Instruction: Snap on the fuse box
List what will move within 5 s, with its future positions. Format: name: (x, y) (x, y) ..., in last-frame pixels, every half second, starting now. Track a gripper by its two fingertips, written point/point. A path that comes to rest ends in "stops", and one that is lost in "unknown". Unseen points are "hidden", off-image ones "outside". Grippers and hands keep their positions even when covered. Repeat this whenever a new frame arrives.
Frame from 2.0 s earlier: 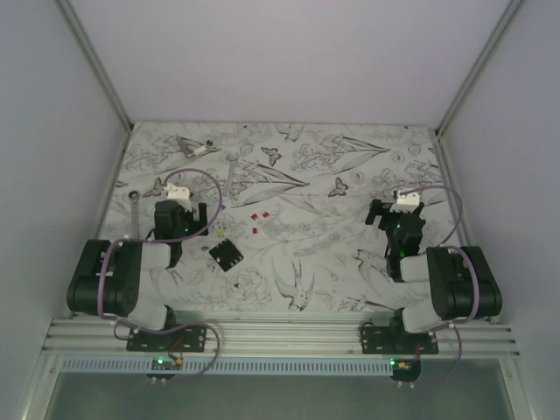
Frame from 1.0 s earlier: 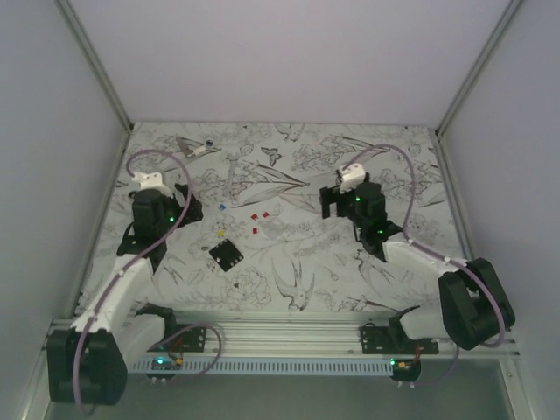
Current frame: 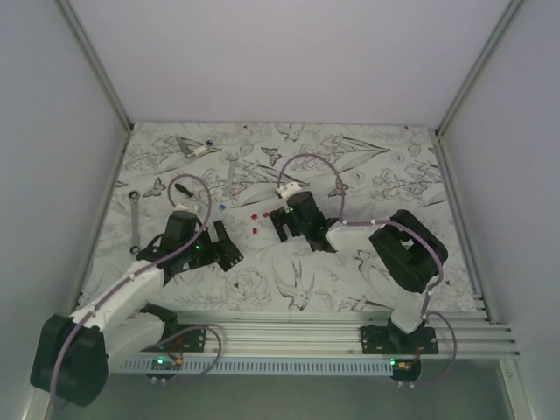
black fuse box: (226, 255) (240, 252) (274, 247) stops
robot's left gripper: (213, 259)/(237, 250) (230, 250)/(257, 249) (264, 244)/(291, 250) (224, 235)/(250, 236) (209, 241)/(223, 239) (215, 232)/(225, 230) (218, 231)/(226, 229) (220, 234)/(228, 232) (223, 232)/(227, 232) (224, 224)/(236, 222) (226, 232)/(236, 231)
robot's right gripper: (280, 228)/(304, 214) (298, 223)/(324, 213) (317, 216)/(346, 210) (313, 222)/(340, 213) (309, 226)/(336, 215) (309, 227)/(335, 216) (309, 229)/(336, 218) (310, 229)/(337, 218) (310, 229)/(336, 218) (305, 227)/(331, 215) (305, 228)/(331, 216)

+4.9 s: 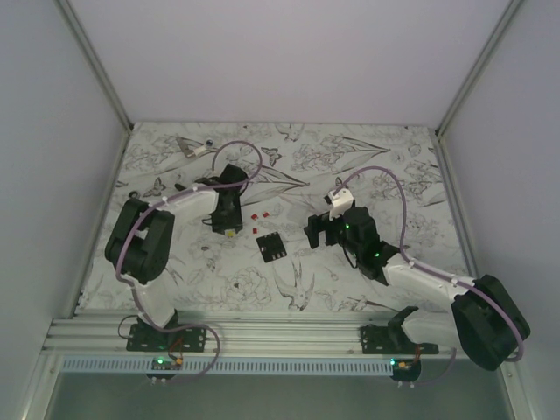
robot's left gripper: (225, 233)/(236, 231) (227, 232)/(235, 231) (229, 232)/(235, 232) (230, 226)/(236, 225) (258, 213)/(263, 212) (281, 209)/(287, 208) (288, 208)/(294, 208) (290, 208)/(296, 208) (289, 207)/(295, 207) (291, 207)/(297, 207) (286, 209)/(298, 209)
robot's right gripper: (305, 228)/(331, 216) (305, 228)/(331, 216) (305, 229)/(331, 216) (304, 229)/(330, 217) (290, 233)/(310, 218) (286, 227)/(296, 217) (285, 219)/(290, 215) (286, 218)/(289, 215) (284, 220)/(289, 215) (286, 213)/(289, 211) (288, 213)/(288, 213)

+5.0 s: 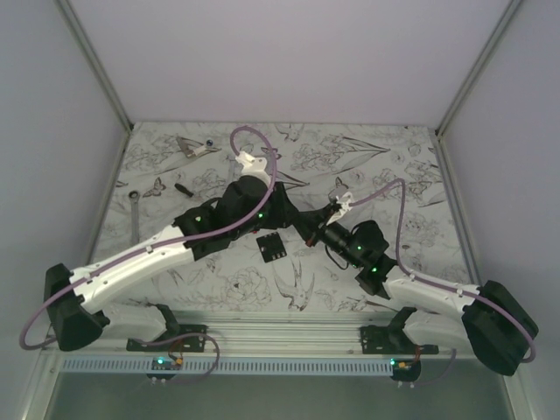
yellow blade fuse: hidden (284, 229) (284, 240) (282, 244) (280, 242) (281, 241) (281, 241) hidden hidden hidden hidden
robot's left gripper: (285, 210)/(298, 210) (268, 218)/(279, 228) (276, 239)/(280, 246) (279, 245)/(281, 249) (278, 243)/(281, 250) (276, 236)/(280, 244) (279, 240)/(282, 246) (282, 243)/(283, 246) (282, 244)/(282, 245) (262, 229)/(263, 230) (250, 227)/(252, 227)
robot's right gripper: (287, 214)/(288, 213) (282, 227)/(282, 227) (281, 246)/(281, 245) (279, 247)/(279, 247) (277, 247)/(277, 246) (277, 248)/(277, 247) (277, 248)/(277, 247) (277, 250)/(277, 250) (277, 252)/(276, 249) (278, 237)/(283, 227) (289, 234)/(294, 232)

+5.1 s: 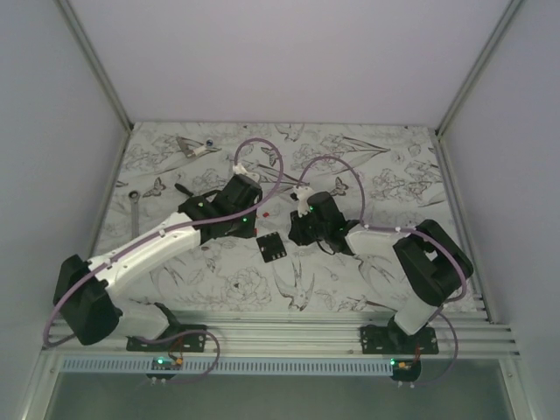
robot's left gripper: (251, 230)/(253, 230) (255, 232)/(256, 232) (268, 232)/(269, 232) (276, 231)/(277, 231) stops
robot's right gripper: (289, 236)/(293, 234) (278, 250)/(282, 248) (302, 234)/(323, 229) (334, 233)/(365, 234) stops

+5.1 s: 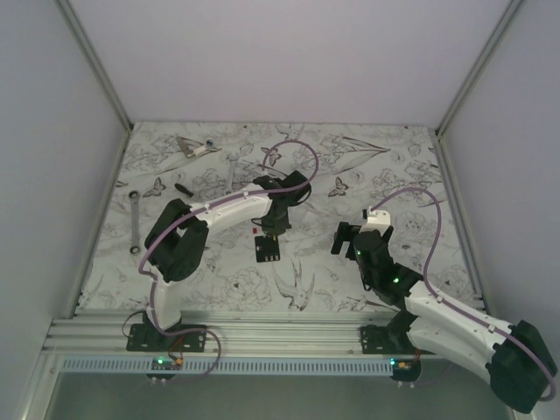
robot's left gripper: (275, 235)/(276, 235) (275, 237)/(276, 237) (275, 239)/(277, 239) (276, 241)/(277, 241) (276, 241)/(278, 241) (273, 231)/(285, 231) (247, 228)/(262, 226) (247, 231)/(257, 229) (248, 235)/(258, 233) (235, 237)/(245, 234) (248, 230)/(261, 228)

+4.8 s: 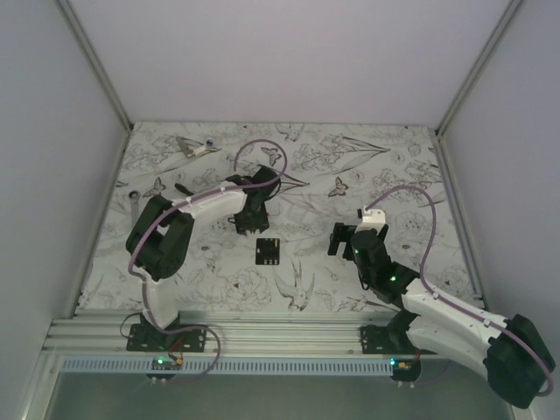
robot's left gripper: (247, 234)/(260, 231) (248, 230)/(259, 229) (250, 231)/(259, 230) (250, 230)/(258, 230) (251, 230)/(258, 230) (252, 230)/(257, 230) (257, 223)/(262, 224) (273, 224)/(279, 224) (287, 217)/(293, 217) (295, 221)/(300, 221) (297, 222)/(301, 221)
robot's right gripper: (332, 235)/(362, 235) (332, 234)/(362, 235) (332, 234)/(362, 235) (332, 234)/(362, 235) (331, 234)/(361, 235) (330, 235)/(360, 235) (319, 234)/(347, 230) (291, 233)/(309, 222) (290, 235)/(302, 225) (292, 229)/(298, 224) (295, 225)/(295, 225)

